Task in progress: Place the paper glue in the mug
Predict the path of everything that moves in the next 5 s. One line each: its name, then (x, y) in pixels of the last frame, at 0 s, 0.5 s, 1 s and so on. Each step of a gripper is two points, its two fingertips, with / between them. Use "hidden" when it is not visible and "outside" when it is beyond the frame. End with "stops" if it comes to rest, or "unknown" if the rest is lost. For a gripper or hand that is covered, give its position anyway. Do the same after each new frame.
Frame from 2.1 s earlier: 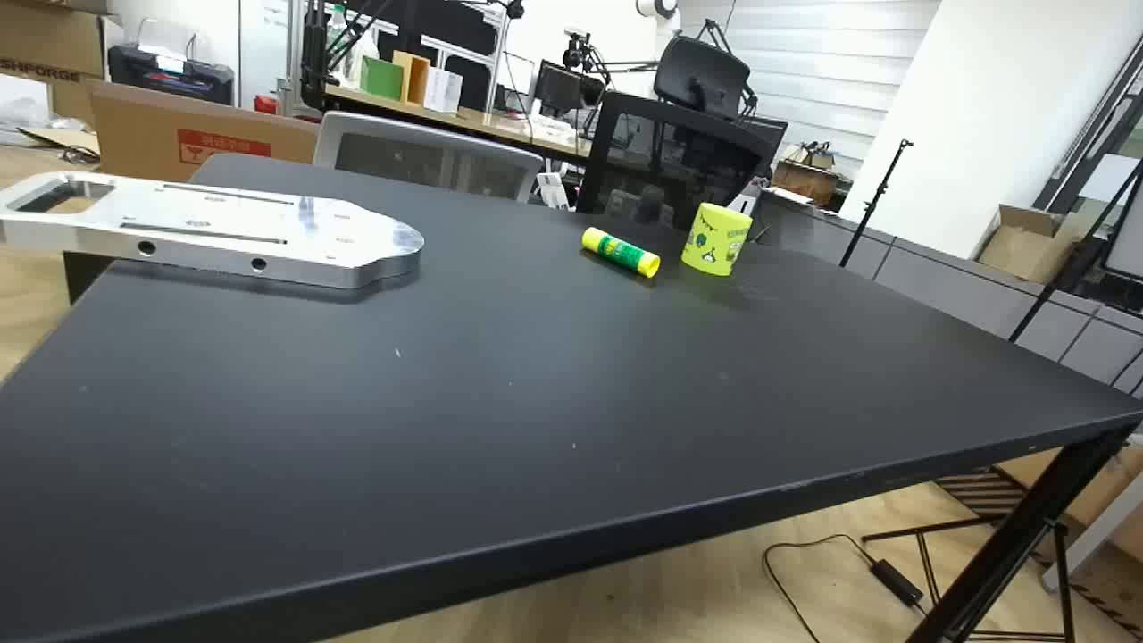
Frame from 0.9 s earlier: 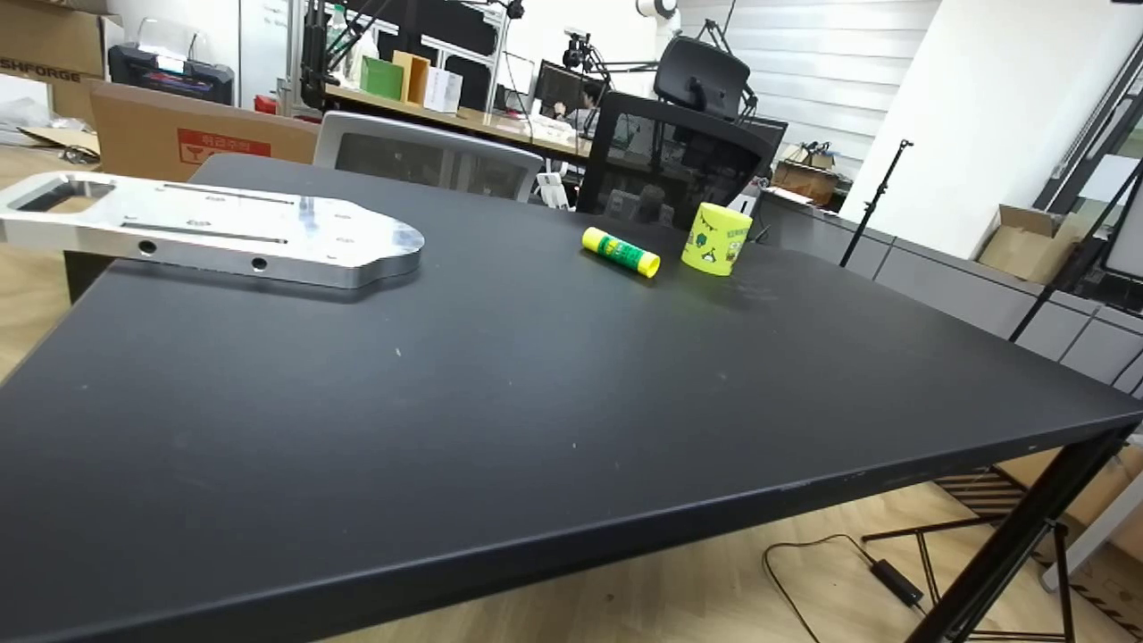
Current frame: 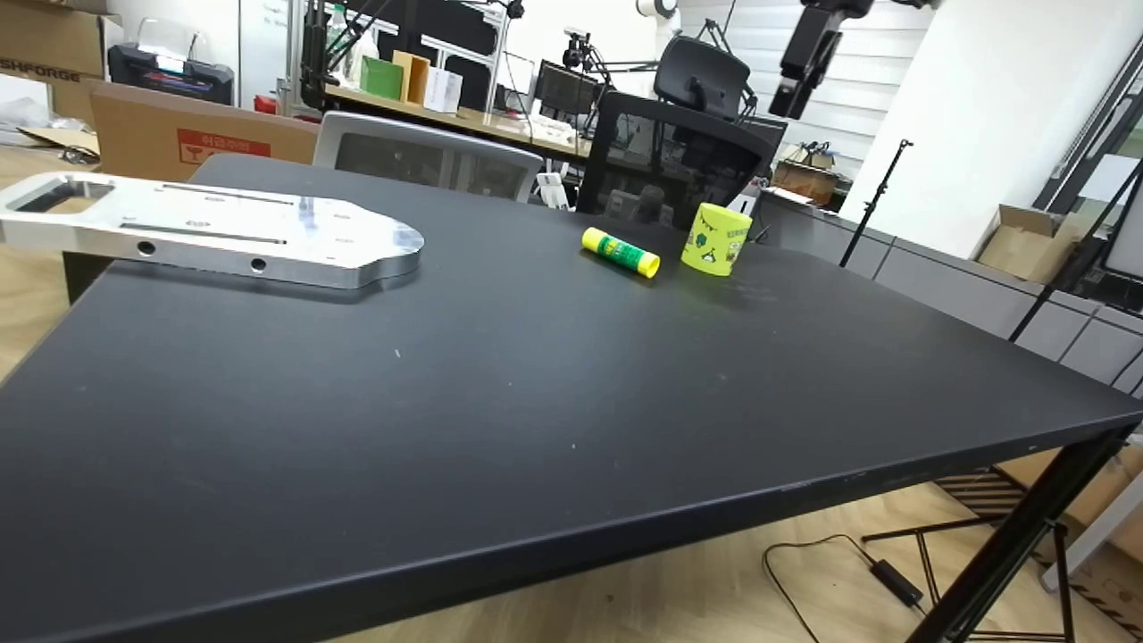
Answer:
green and yellow glue stick: (620, 252) (620, 252) (620, 252) (620, 252) (620, 252) (620, 252) (622, 252) (642, 256) (682, 231) (739, 182) (770, 130)
gripper: (788, 117)/(775, 114) (703, 98)/(676, 90) (694, 102)/(663, 94) (682, 127)/(652, 123) (662, 190)/(632, 189) (649, 224)/(619, 225) (643, 249)/(621, 252) (649, 262)/(639, 263) (695, 250)/(681, 248) (767, 184)/(750, 173) (798, 125)/(779, 109)

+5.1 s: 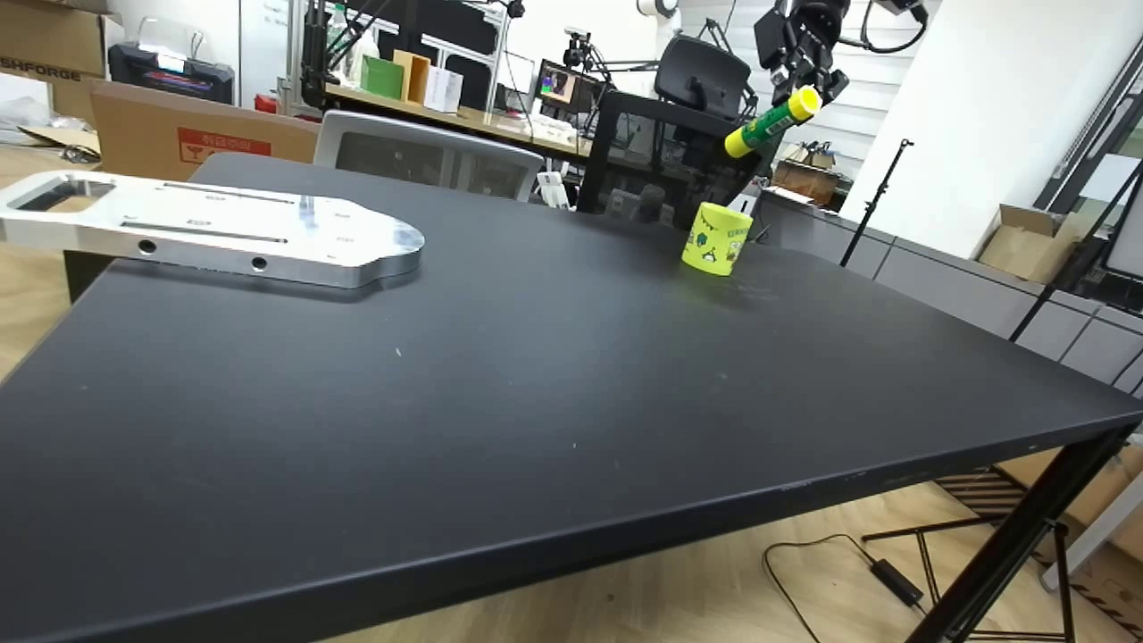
green and yellow glue stick: (773, 123) (772, 124) (770, 125) (770, 129) (772, 137) (776, 147) (782, 155) (779, 154) (767, 163) (754, 170) (744, 177)
gripper: (799, 123)/(780, 106) (796, 127)/(777, 110) (795, 126)/(777, 109) (795, 127)/(777, 110) (795, 137)/(777, 120) (799, 150)/(781, 134) (803, 156)/(785, 140) (799, 153)/(782, 138) (786, 166)/(770, 150) (764, 172)/(749, 156) (759, 178)/(743, 163)

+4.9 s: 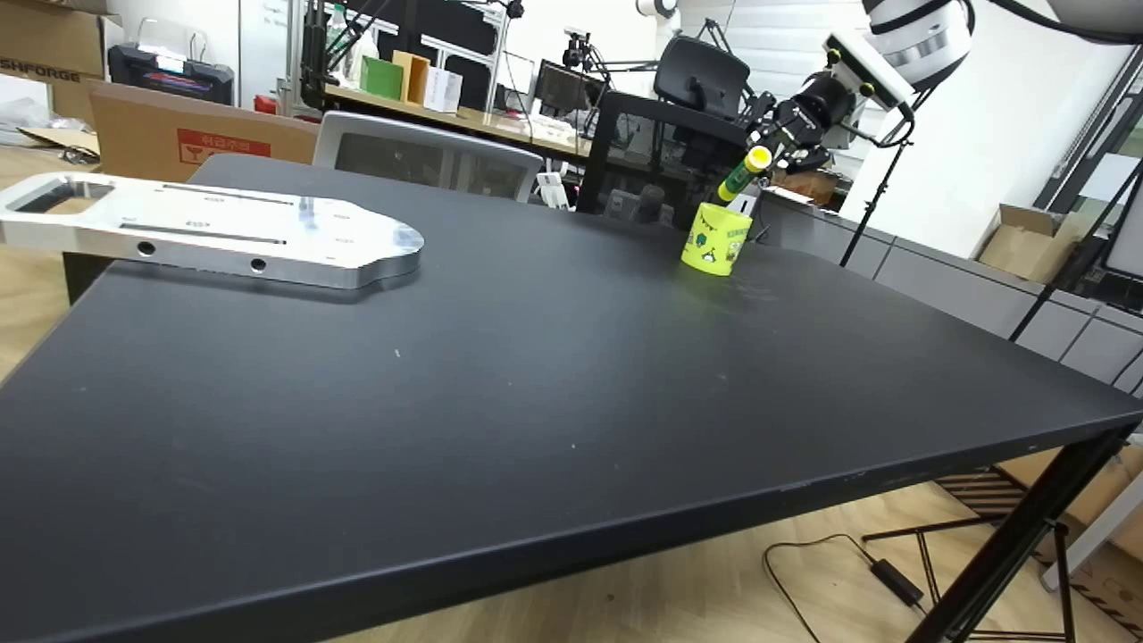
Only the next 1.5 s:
green and yellow glue stick: (745, 175) (740, 186) (736, 198) (732, 205)
gripper: (759, 177)/(744, 161) (757, 186)/(741, 171) (753, 196)/(737, 181) (750, 201)/(736, 186)

